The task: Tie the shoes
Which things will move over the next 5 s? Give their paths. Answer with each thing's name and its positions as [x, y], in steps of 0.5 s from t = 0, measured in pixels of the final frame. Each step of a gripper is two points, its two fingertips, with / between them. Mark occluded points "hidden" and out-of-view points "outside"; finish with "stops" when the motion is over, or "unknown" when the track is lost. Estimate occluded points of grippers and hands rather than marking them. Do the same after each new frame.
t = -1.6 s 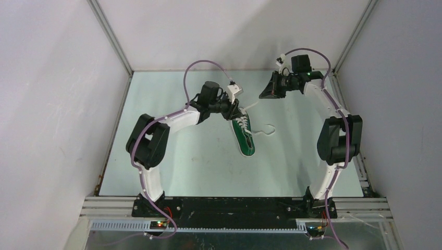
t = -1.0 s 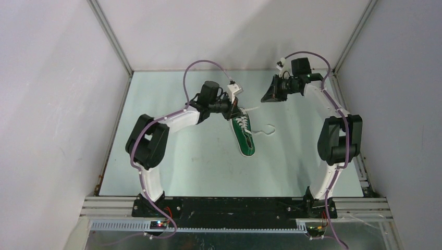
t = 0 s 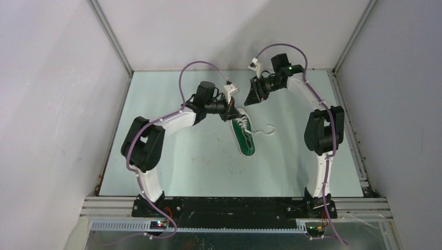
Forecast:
robot's left gripper: [241, 116]/[241, 116] [242, 114]/[242, 114] [241, 113]/[242, 114] [241, 112]/[244, 114] [241, 112]/[246, 114] [243, 114]/[248, 117] [248, 117]/[250, 119] stops
robot's right gripper: [245, 104]/[247, 102] [243, 111]/[244, 110] [242, 113]/[242, 113] [242, 114]/[242, 114] [242, 111]/[242, 111] stops

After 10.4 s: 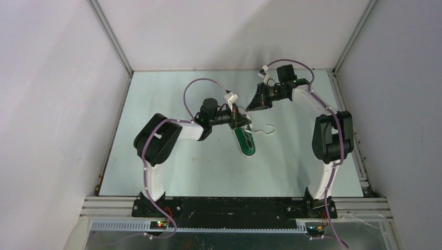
robot's left gripper: [251, 121]/[251, 121] [246, 127]/[246, 127] [243, 128]/[243, 128] [246, 121]/[246, 121] [245, 120]/[245, 120] [246, 120]/[246, 120] [247, 122]/[247, 122] [249, 122]/[249, 122] [249, 120]/[249, 120] [249, 122]/[249, 122] [247, 118]/[247, 118]
robot's right gripper: [247, 110]/[247, 110] [262, 114]/[267, 114] [274, 126]/[280, 124] [273, 118]/[273, 118] [271, 97]/[272, 96] [264, 133]/[270, 132] [273, 127]/[273, 127] [263, 93]/[263, 93] [267, 116]/[267, 116] [262, 100]/[262, 100] [271, 109]/[271, 109]

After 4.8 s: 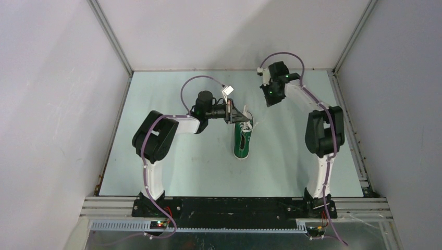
robot's right gripper: [268, 106]/[268, 106] [269, 110]/[269, 110] [255, 93]/[255, 93] [238, 107]/[238, 107] [239, 112]/[239, 112] [241, 120]/[241, 120] [244, 115]/[244, 115] [247, 111]/[247, 111] [242, 95]/[242, 95] [238, 98]/[238, 98] [239, 114]/[239, 114]

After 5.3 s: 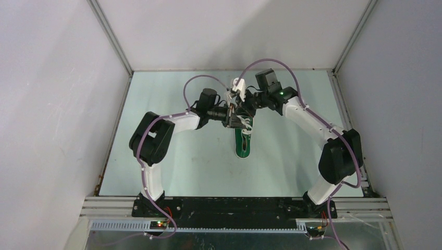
white shoelace: [246, 126] [245, 129] [243, 133] stops
robot's left gripper: [246, 127]/[246, 127] [246, 129]/[246, 129] [244, 133]/[244, 133] [244, 127]/[244, 127] [240, 133]/[240, 133] stops
robot's right gripper: [234, 114]/[234, 114] [233, 113]/[233, 113] [231, 117]/[231, 117] [228, 129]/[228, 129] [228, 131]/[228, 131] [225, 133]/[225, 132] [240, 127]/[242, 119] [237, 136]/[239, 129] [236, 134]/[237, 130] [243, 126]/[243, 126] [242, 129]/[242, 129]

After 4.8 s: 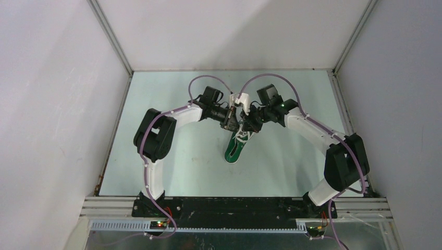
robot's right gripper: [243, 130]/[243, 130] [246, 127]/[247, 125] [246, 125]/[247, 118] [243, 131]/[241, 122] [244, 135]/[240, 125] [244, 133]/[240, 123] [243, 130]/[242, 129] [243, 128]/[243, 128] [246, 125]/[246, 125] stops

